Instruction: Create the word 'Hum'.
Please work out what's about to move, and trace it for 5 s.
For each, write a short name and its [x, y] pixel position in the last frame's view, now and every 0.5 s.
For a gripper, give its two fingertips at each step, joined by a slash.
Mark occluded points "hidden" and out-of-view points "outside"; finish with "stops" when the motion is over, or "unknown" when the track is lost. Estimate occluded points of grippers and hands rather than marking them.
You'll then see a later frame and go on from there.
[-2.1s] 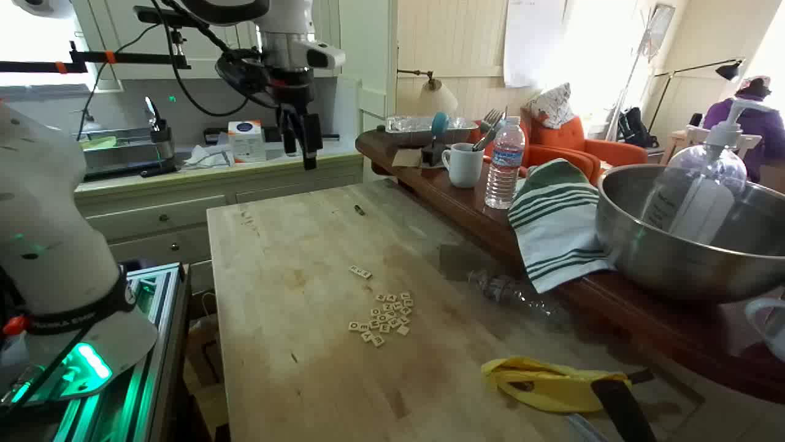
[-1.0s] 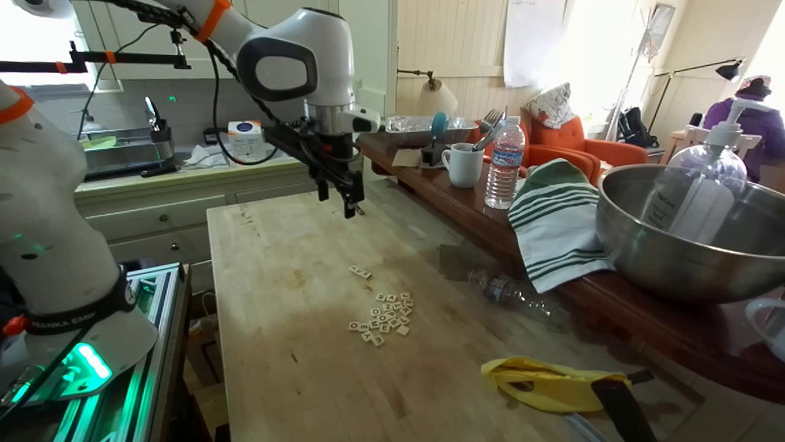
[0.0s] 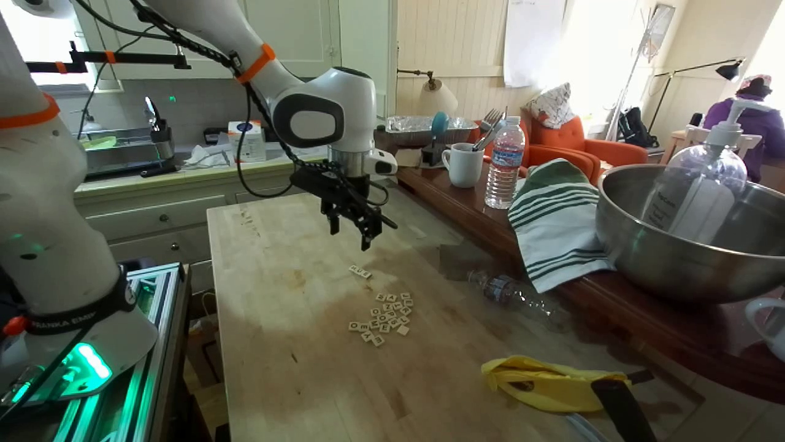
cream letter tile: [365, 275] [365, 275] [365, 275] [365, 275] [365, 275] [366, 286] [364, 305] stops
gripper: [365, 249]/[336, 234] [370, 258]/[352, 250] [365, 267]/[365, 266] [367, 271]/[366, 271] [366, 274]/[366, 274] [368, 282]/[368, 282] [364, 304]/[364, 304] [370, 299]/[370, 299] [382, 297]/[381, 297] stops

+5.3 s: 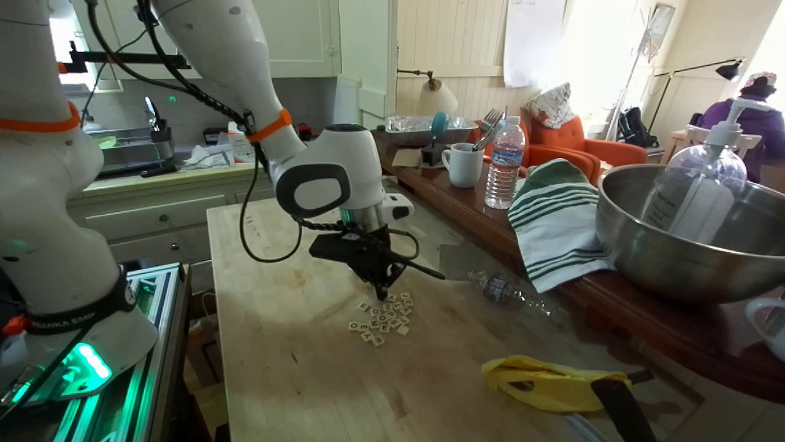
cream letter tile: hidden [380, 292] hidden hidden [368, 283] [368, 281] [368, 281] [368, 281] hidden hidden [368, 284]
gripper: [383, 297]/[383, 297] [381, 289]/[381, 289] [378, 288]/[378, 288] [375, 288]/[375, 287] [366, 279]/[366, 279] [370, 268]/[370, 268] [369, 276]/[368, 275] [367, 283]/[367, 283] [367, 287]/[367, 287] [366, 285]/[366, 285] [368, 280]/[368, 280]

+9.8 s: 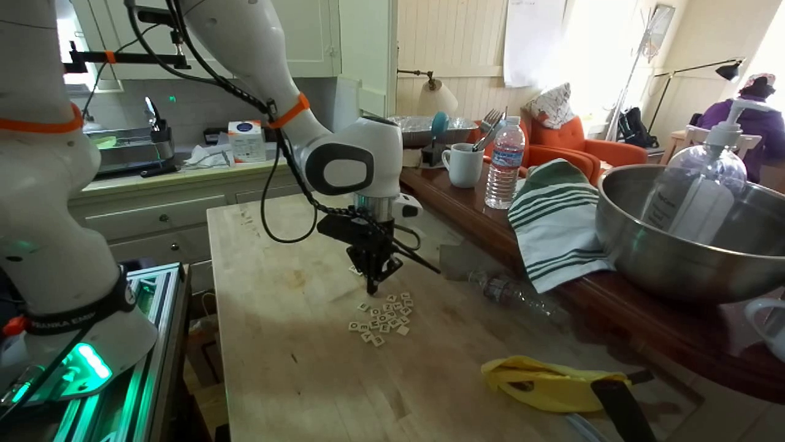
cream letter tile: [370, 292] [363, 304] [356, 315] stops
gripper: [373, 292]/[373, 292] [360, 305]/[360, 305] [354, 317]/[353, 317] [367, 316]/[367, 316] [374, 316]/[374, 315] [373, 321]/[373, 321] [373, 328]/[372, 328] [375, 333]/[375, 332] [378, 326]/[378, 326] [378, 322]/[378, 322] [378, 319]/[377, 319]

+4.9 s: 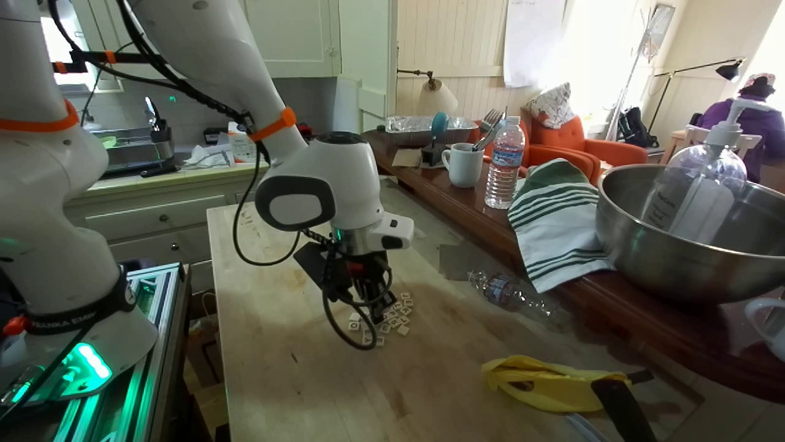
cream letter tile M: [363, 328] [363, 328] [356, 329] [348, 330] [345, 320] [346, 304] [355, 294] [365, 287] [367, 282] stops
cream letter tile O: [353, 325] [353, 325] hidden hidden hidden [353, 302] stops
gripper: [378, 321]/[378, 321] [375, 320]/[375, 320] [364, 331]/[364, 331] [354, 333]/[354, 332] [347, 318]/[346, 318] [348, 299]/[347, 299] [359, 291]/[358, 291] [369, 285]/[369, 285] [369, 277]/[368, 277] stops

